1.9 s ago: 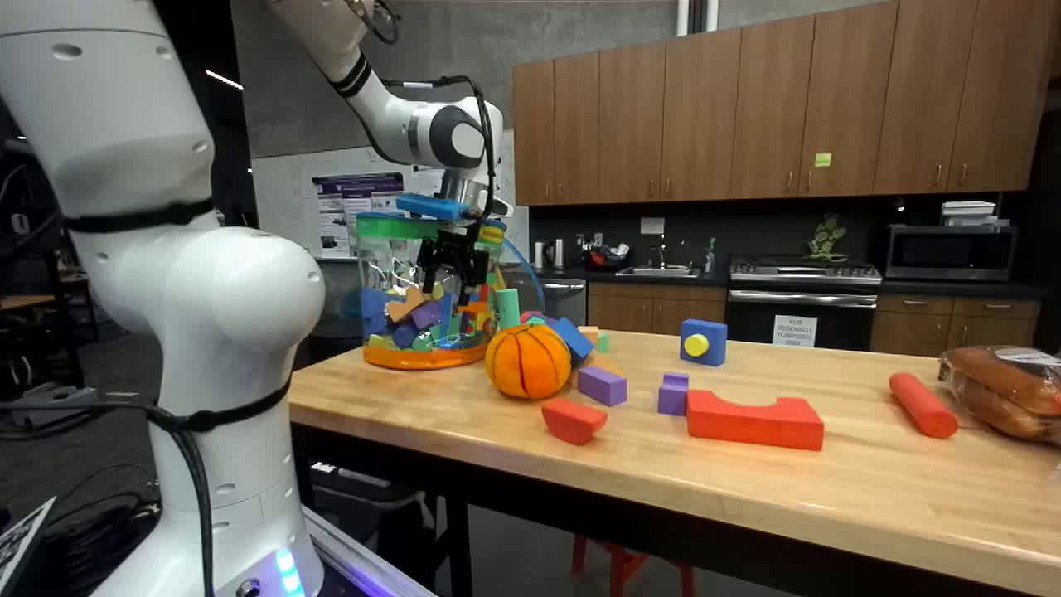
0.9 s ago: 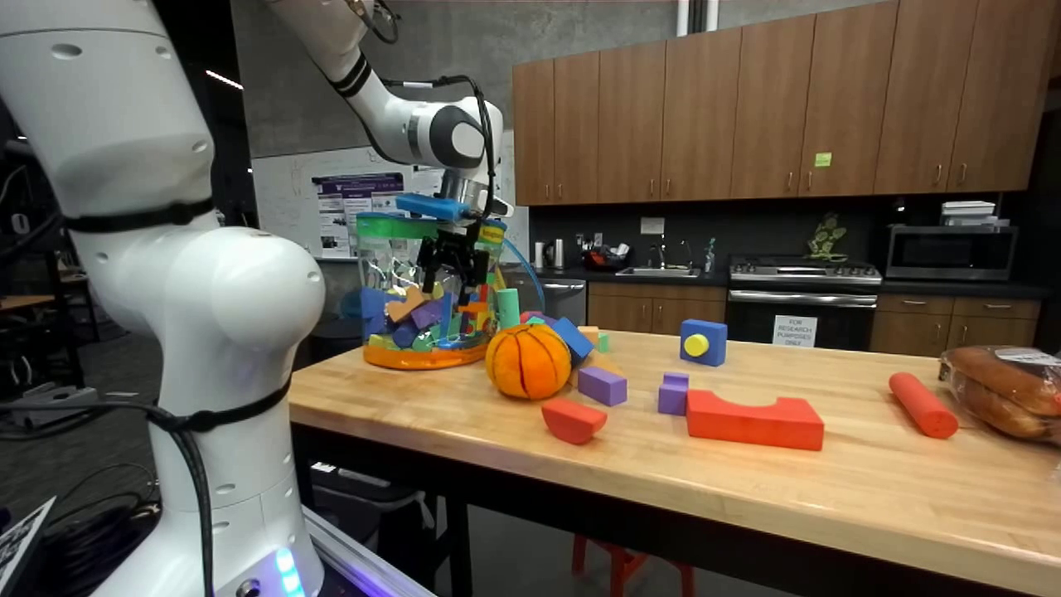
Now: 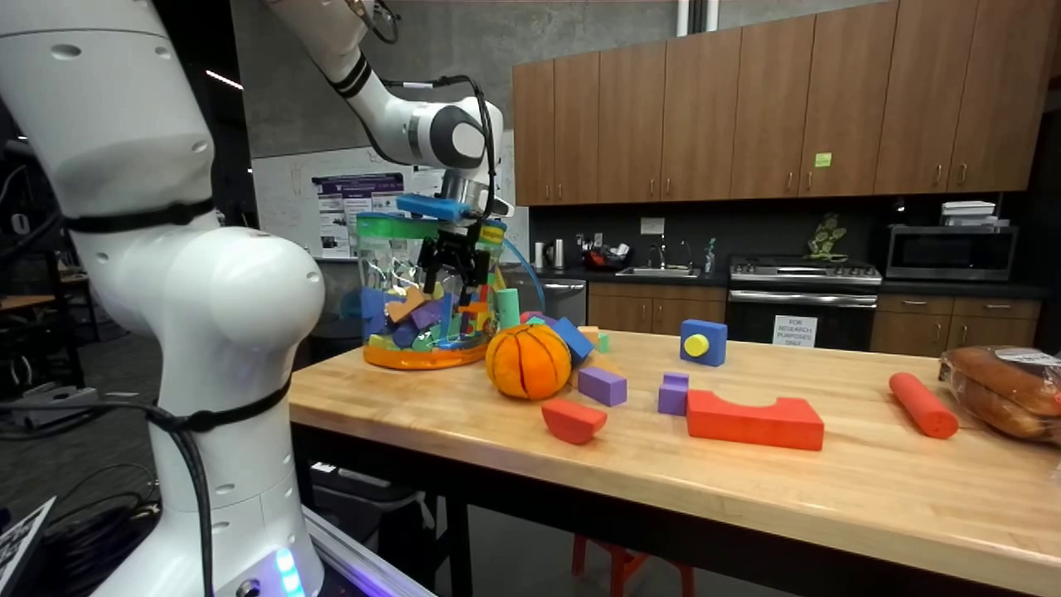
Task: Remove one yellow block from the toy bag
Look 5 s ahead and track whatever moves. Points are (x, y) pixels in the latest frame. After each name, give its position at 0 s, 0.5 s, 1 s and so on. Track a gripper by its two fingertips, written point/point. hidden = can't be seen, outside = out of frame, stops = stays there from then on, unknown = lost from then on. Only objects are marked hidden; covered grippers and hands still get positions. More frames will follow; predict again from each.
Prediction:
gripper: (462, 307)/(429, 295) (485, 280)/(450, 274) (504, 218)/(469, 220) (501, 164)/(468, 175) (473, 171)/(440, 184) (462, 230)/(429, 239) (469, 266)/(435, 269) (459, 270)/(427, 267) (434, 272)/(407, 264) (422, 286)/(400, 277) (447, 283)/(430, 279)

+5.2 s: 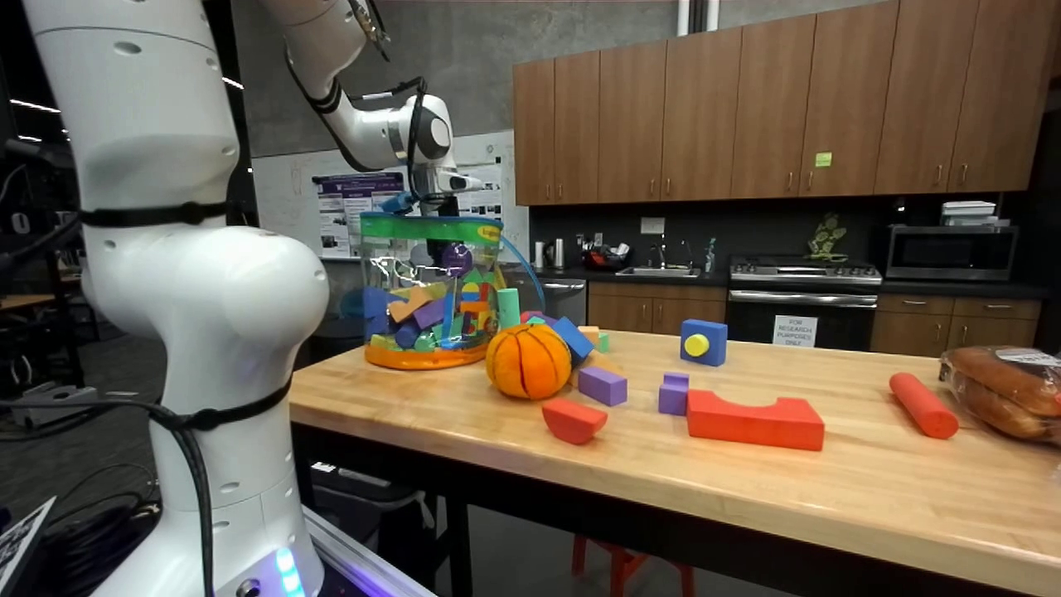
gripper: (456, 280)/(441, 277) (451, 283)/(437, 281) (439, 287)/(422, 284) (429, 293)/(409, 286) (423, 291)/(409, 287) (424, 287)/(417, 285) (434, 273)/(434, 273) (441, 257)/(437, 257) (444, 258)/(433, 257) (440, 270)/(418, 266) (431, 291)/(407, 285)

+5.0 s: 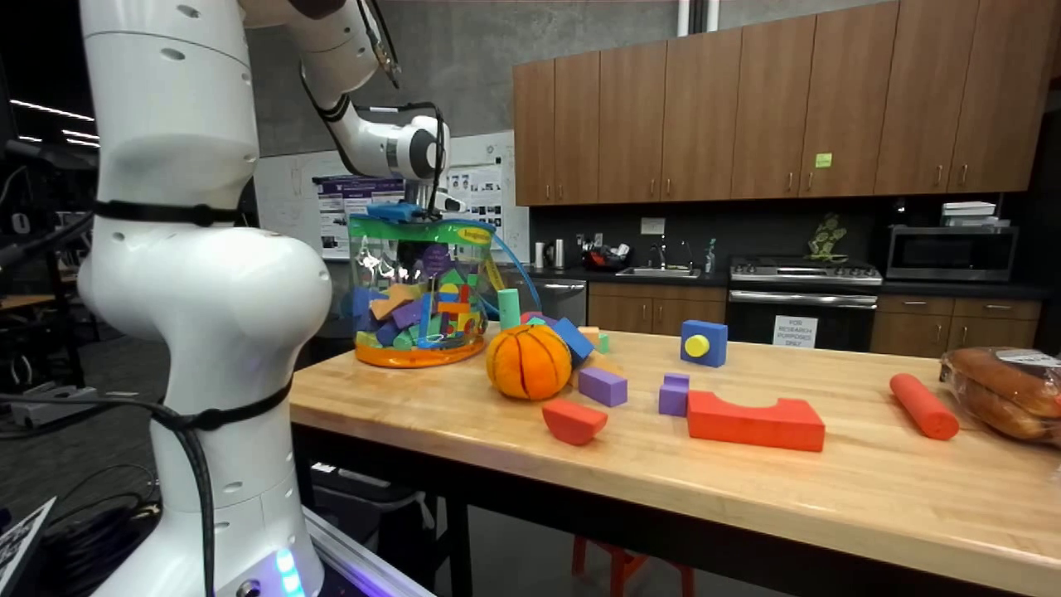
yellow triangular block: (423, 294) (423, 294) (423, 294) (422, 291) (426, 279) (435, 260) (450, 233) (466, 207) (485, 190) (517, 193) (551, 220)
gripper: (431, 291)/(407, 285) (427, 293)/(403, 287) (424, 292)/(407, 287) (423, 287)/(415, 284) (428, 276)/(426, 276) (442, 253)/(441, 253) (461, 214)/(460, 215) (473, 182)/(472, 182) (488, 166)/(487, 166) (520, 171)/(519, 171) (559, 198)/(558, 197)

